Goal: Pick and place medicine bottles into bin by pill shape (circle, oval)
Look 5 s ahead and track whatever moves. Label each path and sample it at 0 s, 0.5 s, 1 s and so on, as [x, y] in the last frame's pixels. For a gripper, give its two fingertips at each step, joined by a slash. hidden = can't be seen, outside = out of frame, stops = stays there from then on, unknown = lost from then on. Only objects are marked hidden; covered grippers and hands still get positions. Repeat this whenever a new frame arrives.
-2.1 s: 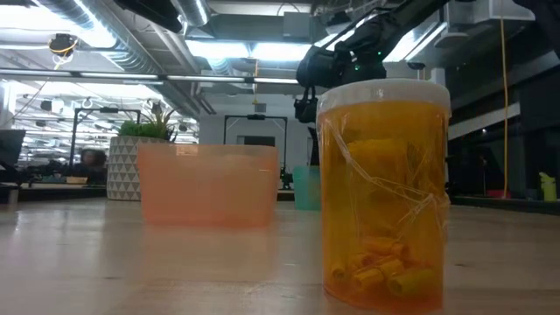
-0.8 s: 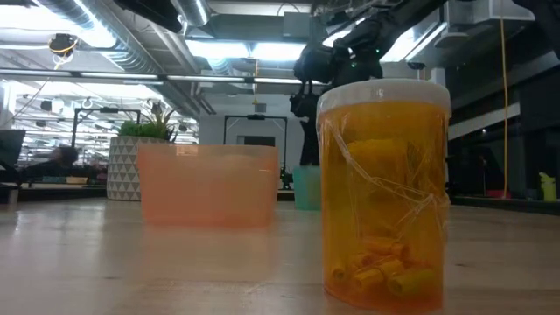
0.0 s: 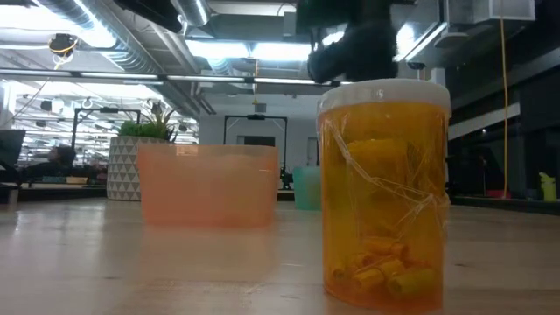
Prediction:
robot's right gripper: [372, 126]/[373, 135] [441, 103]/[409, 111] [477, 167]/[417, 169] [406, 161]/[358, 158] [387, 161]/[348, 159] [377, 159]/[350, 158] [356, 97]/[350, 100] [342, 115]/[347, 114] [343, 150]/[349, 150] [342, 160]/[346, 161] [335, 166]/[339, 165]

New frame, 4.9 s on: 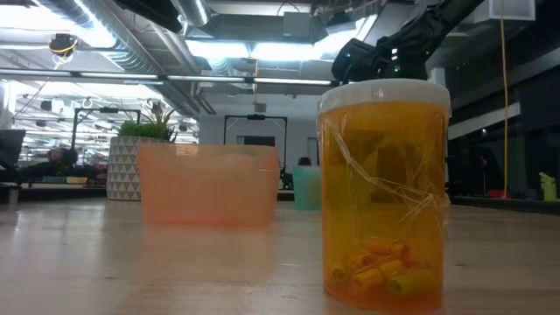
amber pill bottle with white cap: [384, 196] [384, 196] [384, 196] [384, 196] [384, 196] [384, 196] [384, 196] [388, 196] [410, 194] [431, 194] [453, 194]
robot's left gripper: [180, 30]/[177, 20] [180, 30]/[177, 20] [180, 30]/[177, 20] [180, 30]/[177, 20] outside [193, 94]/[137, 35] [225, 150]/[145, 98] [383, 163]/[337, 111] [399, 195]/[378, 175] [407, 193]/[400, 179] [420, 182]/[418, 172]
robot's right gripper: [338, 169]/[341, 168] [336, 167]/[341, 166] [334, 147]/[341, 150] [354, 68]/[356, 87] [477, 102]/[467, 114] [537, 102]/[513, 113] stops

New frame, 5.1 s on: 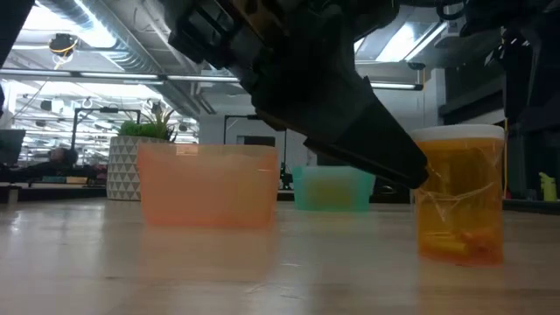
amber pill bottle with white cap: [458, 194] [471, 195] [479, 195] [479, 195] [478, 195] [478, 194] [473, 194] [468, 194] [423, 159] [367, 117] [342, 132]
robot's left gripper: [419, 182]/[418, 172] [417, 170]/[415, 162] [276, 92]/[268, 81] [191, 17]/[185, 9] [195, 14]/[189, 6] [195, 14]/[189, 6] [195, 14]/[190, 6] [195, 14]/[190, 6] [195, 14]/[190, 6] [196, 13]/[191, 5] [200, 12]/[195, 4]
robot's right gripper: [538, 103]/[513, 113] [538, 103]/[513, 113] [528, 92]/[499, 107] [558, 119]/[489, 135] outside/[465, 177] outside/[447, 164] [530, 161]/[420, 170] [520, 156]/[419, 166] [459, 152]/[400, 157] [363, 69]/[348, 73] [337, 118]/[333, 118]

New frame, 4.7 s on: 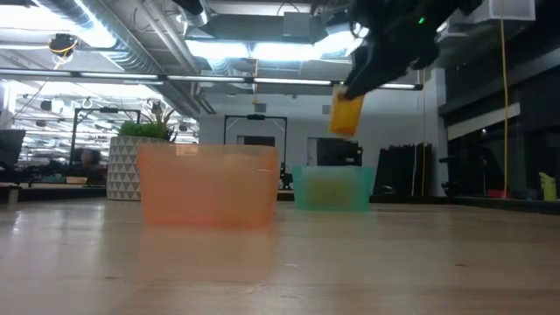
amber pill bottle with white cap: [347, 110] [339, 147] [336, 164] [334, 179] [333, 186] stops
robot's left gripper: [199, 13]/[194, 5] [200, 12]/[196, 4] [201, 11]/[196, 3] [201, 11]/[196, 3] [201, 11]/[196, 3] [201, 11]/[197, 3] [196, 57]/[191, 52] [209, 49]/[205, 43] stops
robot's right gripper: [346, 93]/[339, 94] [336, 129]/[333, 129] [330, 150]/[327, 150] [330, 160]/[328, 159] [330, 156]/[327, 156] [405, 110]/[401, 123] outside outside outside outside outside

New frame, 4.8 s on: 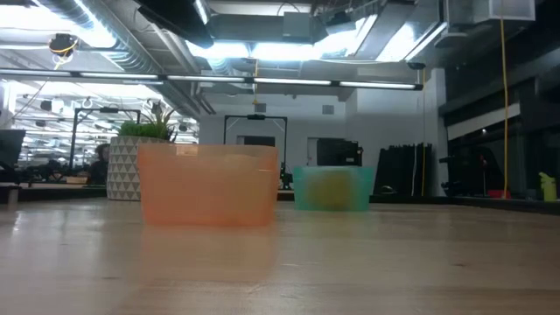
pale teal pill bottle: hidden hidden hidden hidden [371, 83] [349, 97] [313, 120] [278, 143] [267, 158] [263, 170] hidden
robot's left gripper: [211, 47]/[207, 40] [211, 47]/[207, 40] [211, 47]/[207, 40] [211, 47]/[207, 40] [211, 47]/[207, 40] [176, 20]/[167, 9] [98, 40]/[91, 32] [99, 40]/[94, 32] [103, 41]/[98, 34] stops
robot's right gripper: outside outside outside outside [550, 47]/[488, 63] [300, 35]/[290, 41] [267, 63]/[264, 69] [269, 113]/[267, 117] [270, 137]/[268, 141] stops

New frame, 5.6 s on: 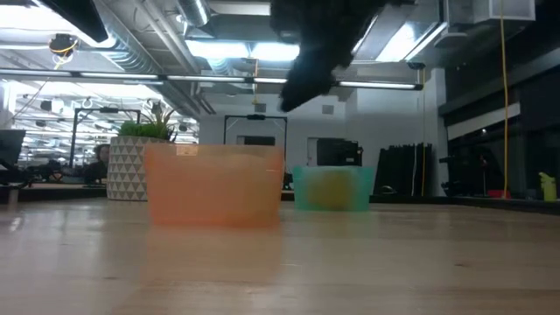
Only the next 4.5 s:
robot's left gripper: [104, 41]/[99, 33] [107, 40]/[103, 32] [122, 46]/[120, 40] [150, 56]/[152, 51] [154, 54]/[156, 48] outside outside outside [534, 84]/outside outside
robot's right gripper: [282, 99]/[281, 110] [488, 48]/[456, 66] outside outside outside outside outside outside outside outside

